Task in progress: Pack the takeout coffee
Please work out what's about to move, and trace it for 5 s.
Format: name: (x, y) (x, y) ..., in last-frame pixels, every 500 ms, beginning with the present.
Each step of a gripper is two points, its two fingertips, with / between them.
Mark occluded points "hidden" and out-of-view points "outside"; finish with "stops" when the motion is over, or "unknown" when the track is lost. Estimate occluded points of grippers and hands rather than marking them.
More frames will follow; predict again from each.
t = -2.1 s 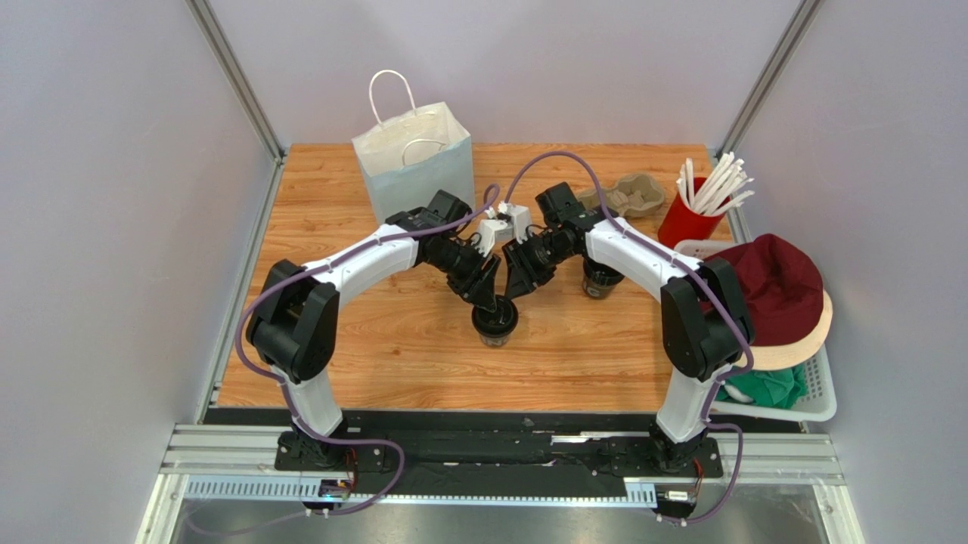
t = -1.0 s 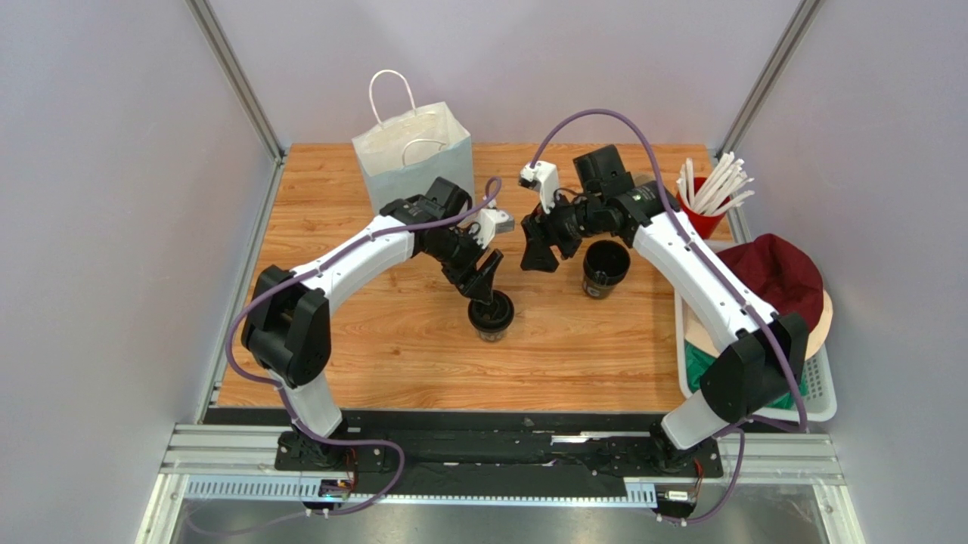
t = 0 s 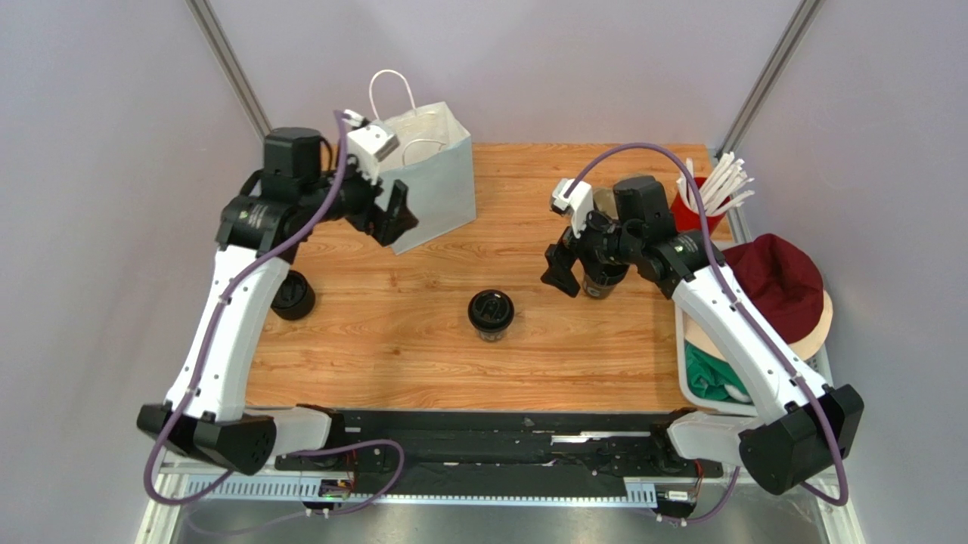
black lidded coffee cup: (490, 316) (490, 316) (490, 316) (490, 316) (490, 316) (490, 316) (490, 316) (490, 311) (490, 306) (499, 273) (525, 227)
robot's left gripper: (387, 192)/(420, 221) (346, 235)/(383, 268) (352, 244)/(389, 275) (354, 237)/(391, 267) (349, 232)/(388, 260) (349, 233)/(388, 260) (348, 233)/(387, 260) (348, 233)/(387, 260) (347, 233)/(386, 260) (339, 223)/(381, 248) (334, 145)/(374, 178)
robot's right gripper: (541, 279)/(564, 242) (541, 285)/(560, 245) (511, 316)/(519, 281) (476, 298)/(485, 276) (482, 322)/(490, 304) (482, 327)/(489, 313) (480, 335)/(486, 321) (484, 322)/(487, 314) (487, 316)/(487, 316) (491, 294)/(491, 294) (521, 228)/(521, 228)

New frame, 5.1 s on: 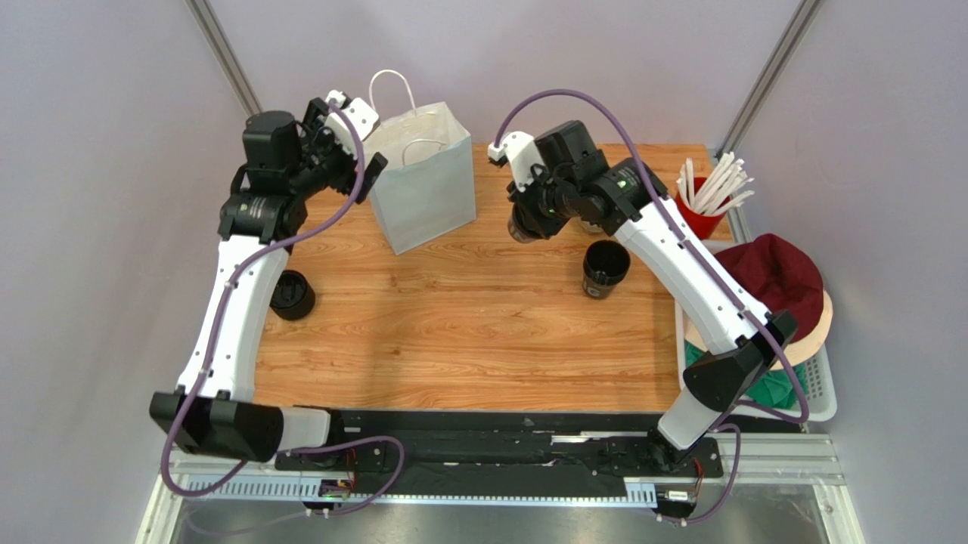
white paper bag: (417, 174) (417, 174) (420, 174) (433, 217) (452, 251) stops
black lidded coffee cup: (529, 219) (555, 204) (560, 197) (553, 166) (543, 164) (509, 171) (467, 192) (463, 213) (466, 226) (470, 232) (472, 233)
robot's left gripper: (342, 133)/(380, 167) (379, 150)/(401, 179) (404, 174)/(406, 177) (440, 201)/(442, 204) (473, 241)/(474, 243) (460, 193)/(466, 200) (398, 176)/(407, 183) (412, 191)/(420, 198) (417, 199)/(424, 207) (419, 205)/(425, 211) (421, 210)/(427, 215)
robot's right gripper: (529, 223)/(529, 223) (556, 207)/(556, 207) (562, 200)/(562, 200) (560, 172)/(560, 172) (554, 169)/(555, 169) (517, 175)/(517, 175) (473, 192)/(473, 192) (462, 212)/(462, 212) (469, 228)/(469, 228) (473, 236)/(473, 236) (470, 238)/(470, 238)

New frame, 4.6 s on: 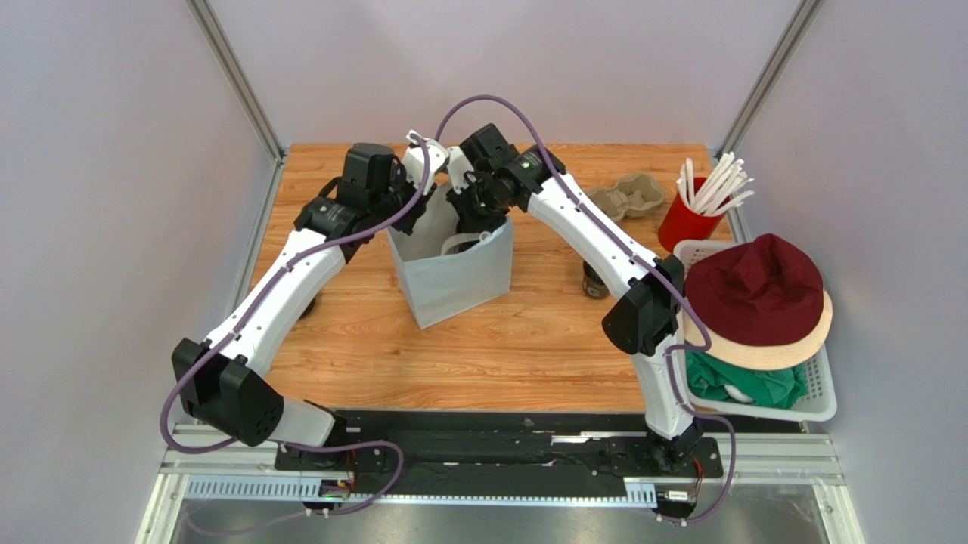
robot's left gripper: (419, 205)/(426, 210) (422, 212)/(428, 216) (425, 217)/(430, 221) (421, 216)/(427, 220) (420, 220)/(426, 224) (413, 210)/(419, 213) (415, 198)/(422, 201) (431, 201)/(443, 207) (428, 199)/(443, 209) (425, 191)/(442, 197) (424, 196)/(441, 201)

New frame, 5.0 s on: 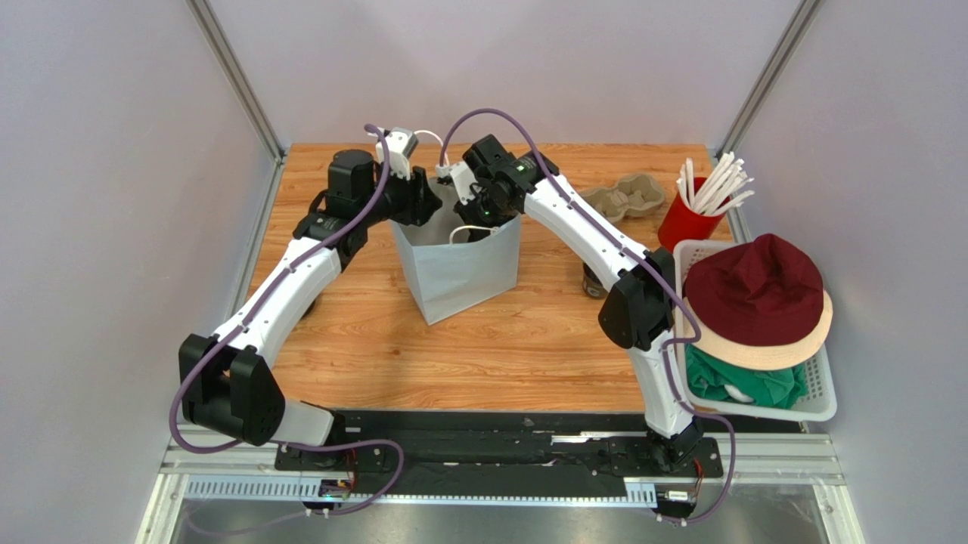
white paper bag: (457, 245) (455, 246) (455, 246) (455, 246) (455, 247) (456, 249) (456, 252) (455, 253) (455, 255) (456, 259) (462, 268)
robot's right gripper: (481, 251)/(481, 251) (480, 251)/(480, 251) (479, 252)/(479, 252) (481, 250)/(481, 250) (481, 255)/(481, 255) (485, 260)/(485, 260) (484, 265)/(484, 265) (483, 274)/(483, 274) (477, 283)/(477, 283) (479, 281)/(481, 278) (479, 285)/(496, 263)

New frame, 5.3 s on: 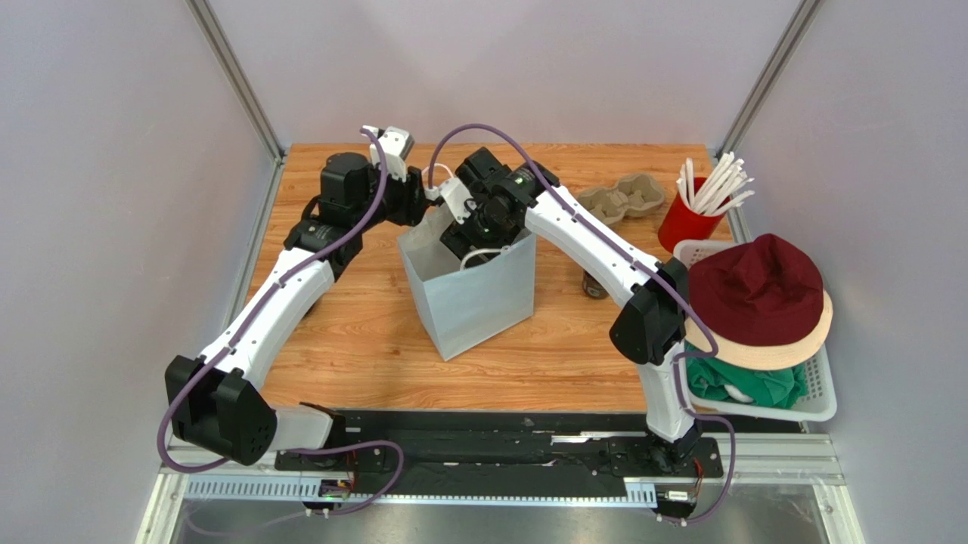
white wrapped straw: (685, 202) (685, 202) hidden (685, 202) (685, 202) (685, 202) (685, 202) (685, 202) (685, 194) (680, 161) (618, 136)
robot's left gripper: (416, 192)/(434, 198) (427, 183)/(444, 193) (446, 174)/(452, 179) (475, 163)/(475, 163) (489, 158)/(495, 164) (442, 158)/(472, 185) (399, 187)/(433, 209) (399, 184)/(433, 206) (399, 185)/(433, 207) (400, 186)/(433, 208) (387, 184)/(422, 204)
robot's right gripper: (474, 276)/(493, 253) (467, 257)/(490, 226) (500, 182)/(533, 150) (623, 114)/(670, 102) (678, 120)/(717, 121) (672, 162)/(689, 163) (666, 184)/(679, 185) (676, 185)/(678, 185) (684, 169)/(684, 169) (694, 134)/(694, 134) (656, 109)/(656, 109)

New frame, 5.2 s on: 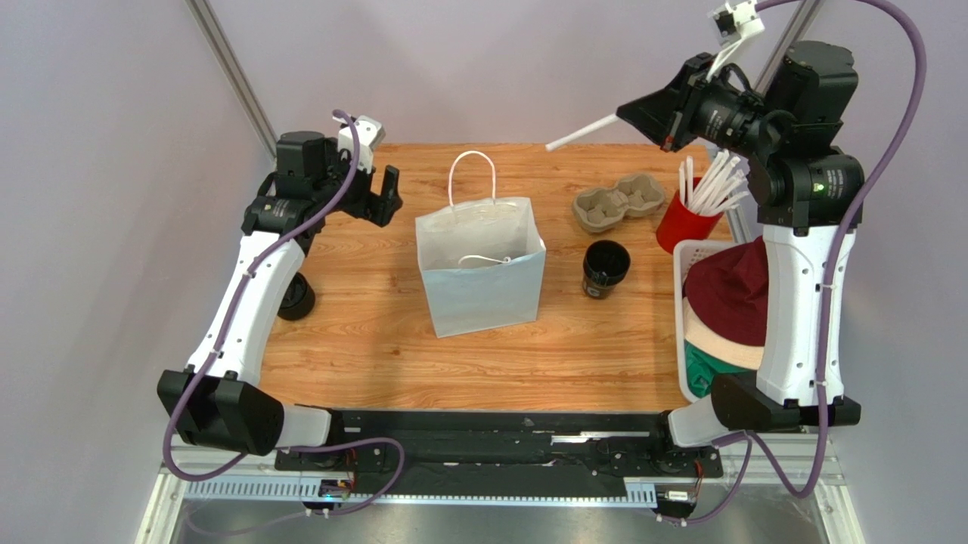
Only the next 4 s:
white wrapped straw: (585, 131) (487, 197) (464, 237) hidden hidden hidden hidden hidden hidden
robot's left gripper: (365, 183)/(403, 202) (342, 189)/(383, 208) (341, 199)/(381, 215) (344, 199)/(383, 215) (349, 199)/(388, 216) (356, 200)/(394, 220) (340, 179)/(382, 204) (282, 173)/(337, 198) (283, 200)/(337, 223)
robot's right gripper: (621, 109)/(621, 109) (504, 165)/(504, 165) (457, 222)/(457, 222) (449, 234)/(452, 231) (424, 230)/(444, 204) (507, 189)/(549, 145) (635, 187)/(689, 162) (686, 185)/(749, 170) (693, 188)/(758, 180)

